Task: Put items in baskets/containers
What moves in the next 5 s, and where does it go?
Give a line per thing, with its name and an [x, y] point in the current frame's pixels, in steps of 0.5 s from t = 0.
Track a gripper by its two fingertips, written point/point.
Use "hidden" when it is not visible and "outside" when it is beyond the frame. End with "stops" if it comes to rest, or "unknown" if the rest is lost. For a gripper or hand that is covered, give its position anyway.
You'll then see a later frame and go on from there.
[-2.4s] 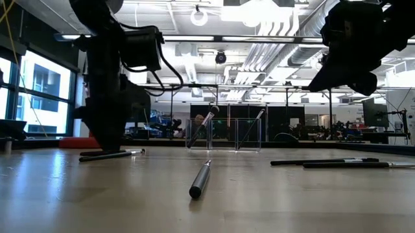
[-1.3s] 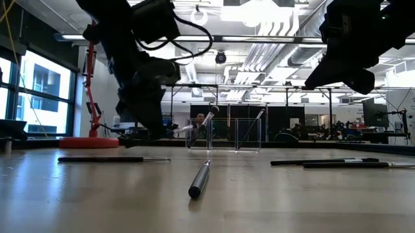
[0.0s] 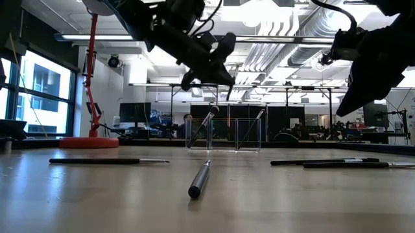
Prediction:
small pink-tipped makeup brush: [232, 84] [229, 87] [237, 96] [231, 106] [225, 130] stops
thin black liner brush: [110, 161] [114, 159] [117, 158] stops
robot's left gripper: [234, 82]/[234, 82] [230, 86]/[230, 86] [236, 101]/[236, 101] [230, 108]/[231, 108] [228, 110]/[231, 109] [228, 109]/[231, 108] [247, 85]/[249, 83] [247, 81]/[251, 78] [230, 85]/[235, 81] [220, 93]/[225, 90] [176, 110]/[178, 108]
robot's right gripper: [339, 114]/[339, 115] [326, 113]/[326, 113] [322, 114]/[322, 114] [320, 113]/[320, 113] [319, 112]/[319, 112] [319, 112]/[319, 112] [320, 112]/[320, 112] [322, 114]/[322, 114] [323, 115]/[323, 115] [325, 116]/[325, 116] [312, 105]/[312, 105]

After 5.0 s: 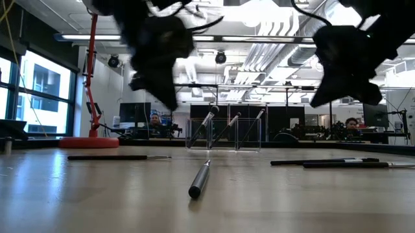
robot's left gripper: [176, 110]/[178, 108] [148, 108]/[148, 106] [150, 107]/[148, 105] [150, 107]/[148, 105] [150, 107]/[148, 105] [150, 107]/[148, 105] [150, 107]/[148, 105] [150, 107]/[149, 105] [150, 106]/[149, 104] [153, 105]/[152, 103] [155, 104]/[154, 102]
robot's right gripper: [312, 105]/[312, 105] [304, 97]/[304, 97] [399, 106]/[400, 106] outside outside outside outside outside outside outside outside

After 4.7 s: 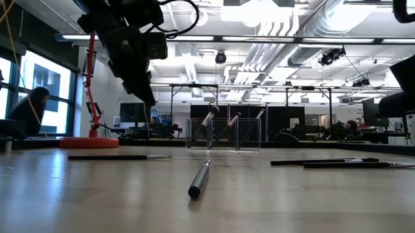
black spoolie brush: [325, 161] [322, 161] [320, 161] [317, 161] stops
slim black detail brush: [333, 160] [333, 160] [332, 160] [330, 160] [326, 159] [318, 158] [309, 157] [298, 156] [288, 154] [280, 153] [274, 153]
robot's left gripper: [154, 105]/[153, 102] [155, 104]/[154, 102] [154, 104]/[154, 102] [159, 102]/[157, 99] [177, 89]/[176, 86] [219, 73]/[217, 65] [262, 103]/[258, 102] [296, 119]/[292, 121] [308, 141]/[305, 145] [305, 143]/[304, 146] [304, 144]/[303, 146]
robot's right gripper: outside outside outside/[410, 107] [324, 102]/[324, 102] [346, 114]/[346, 114] [365, 120]/[365, 120] [364, 125]/[364, 125] [371, 128]/[371, 128] stops

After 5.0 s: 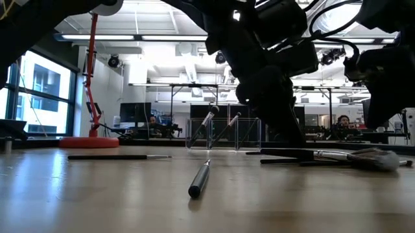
large fluffy powder brush: [332, 156] [329, 155] [324, 154] [315, 140] [274, 130] [234, 105] [221, 89] [226, 82] [225, 80] [216, 83] [207, 87]
slim black detail brush: [274, 153] [268, 152] [263, 152] stops
robot's left gripper: [304, 144]/[303, 146] [302, 156]/[302, 158] [296, 159]/[296, 160] [291, 152]/[291, 152] [260, 124]/[260, 124] [213, 114]/[213, 113] [218, 70]/[220, 69] [223, 92]/[225, 89] [227, 91]/[228, 89] [225, 97]/[226, 96] [204, 106]/[206, 105]
robot's right gripper: [371, 128]/[371, 128] [371, 128]/[371, 128] [370, 128]/[370, 128] [371, 128]/[371, 128] [371, 128]/[371, 128] [368, 127]/[368, 127] [345, 117]/[345, 117] stops

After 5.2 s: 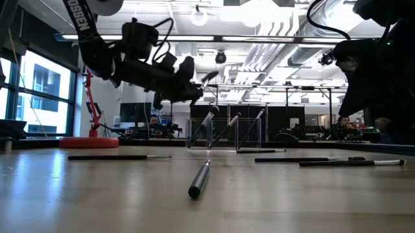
large fluffy powder brush: [204, 89] [207, 99] [211, 110] [215, 125] [219, 146] stops
slim black detail brush: [261, 151] [261, 151] [261, 151] [261, 151] [261, 151] [261, 151] [261, 151] [261, 151] [261, 151] [262, 151] [274, 153]
robot's left gripper: [201, 96]/[203, 95] [207, 106]/[209, 104] [208, 112]/[211, 110] [208, 113]/[211, 111] [214, 100]/[217, 97] [211, 68]/[213, 65] [209, 71]/[212, 69] [215, 84]/[218, 83] [218, 113]/[224, 110] [214, 128]/[219, 126] [214, 133]/[218, 132]
robot's right gripper: [342, 115]/[342, 115] [343, 116]/[343, 116] [343, 116]/[343, 116] [343, 116]/[343, 116] [341, 114]/[341, 114] [339, 114]/[339, 114] [335, 111]/[335, 111] [333, 110]/[333, 110] [330, 108]/[330, 108] stops

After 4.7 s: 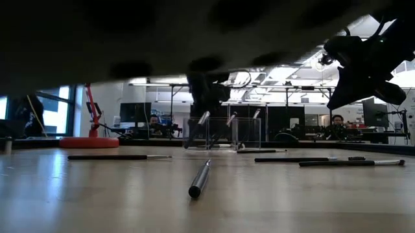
small pink-tipped makeup brush: [223, 130] [224, 129] [223, 129] [222, 129] [222, 129] [222, 129] [222, 129] [224, 130] [230, 130] [235, 131] [238, 131]
slim black detail brush: [262, 151] [280, 153] [300, 155] [314, 157] [325, 158] stops
clear three-compartment organizer: [222, 135] [223, 135] [222, 135] [221, 135] [221, 135] [221, 135] [221, 135] [223, 135] [229, 135] [235, 135] [237, 135]
round-headed blush brush: [199, 126] [199, 126] [198, 126] [197, 126] [197, 126] [197, 126] [197, 126] [199, 126] [205, 126] [210, 127] [213, 127]
slim black eyeshadow brush: [250, 128] [252, 128] [251, 128] [250, 128] [250, 128] [250, 128] [250, 128] [252, 128] [258, 128] [264, 128] [267, 128]
robot's left gripper: [213, 133]/[217, 131] [214, 132]/[218, 132] [218, 136]/[224, 136] [216, 136]/[224, 135] [220, 100]/[227, 96] [203, 102]/[206, 99] [176, 127]/[179, 125] [194, 137]/[194, 136] [200, 143]/[200, 143] stops

